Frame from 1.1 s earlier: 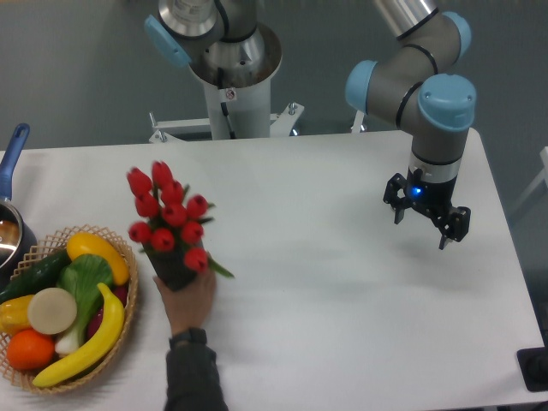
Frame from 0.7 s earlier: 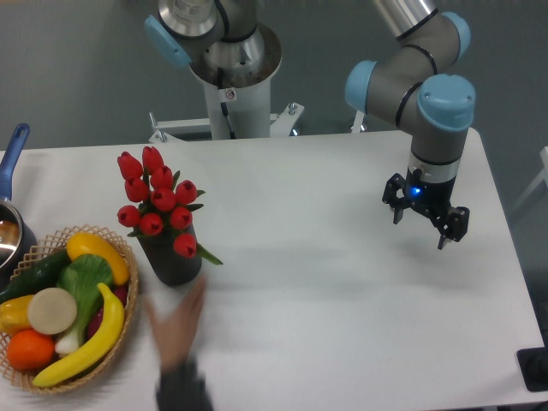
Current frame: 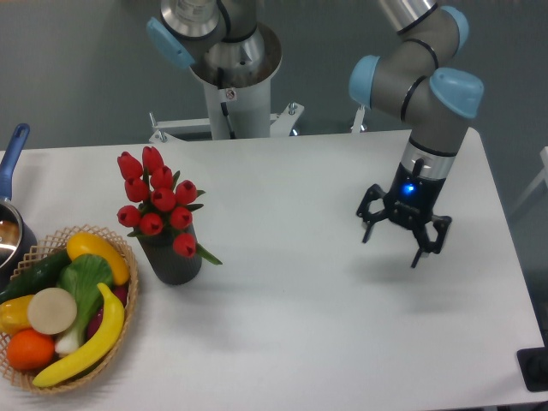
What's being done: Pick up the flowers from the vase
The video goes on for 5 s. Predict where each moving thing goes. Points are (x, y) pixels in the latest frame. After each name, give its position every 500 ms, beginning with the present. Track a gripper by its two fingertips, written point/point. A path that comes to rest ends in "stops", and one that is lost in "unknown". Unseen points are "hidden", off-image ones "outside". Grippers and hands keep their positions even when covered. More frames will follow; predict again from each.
red tulip bouquet: (162, 204) (162, 204) (162, 204) (162, 204) (162, 204) (161, 205) (159, 206) (161, 203) (170, 189) (188, 172) (236, 174)
gripper: (414, 262)/(369, 240) (355, 280)/(308, 248) (258, 240)/(220, 204) (217, 219)/(183, 183) (191, 231)/(162, 192) (178, 235)/(152, 196) (159, 231)/(150, 216) (158, 224)/(157, 223) (161, 209)/(160, 208) (172, 195)/(171, 194) (191, 172)/(189, 171)

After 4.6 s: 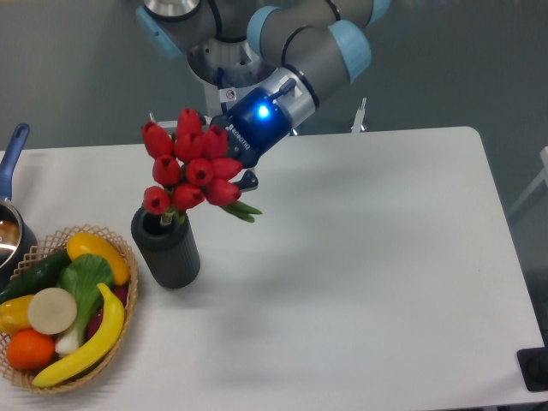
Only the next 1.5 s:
red tulip bouquet: (193, 168) (248, 176) (304, 184) (347, 190)
gripper: (174, 194)/(173, 192) (200, 166)/(198, 164) (276, 160)/(275, 160) (348, 228)/(348, 228)

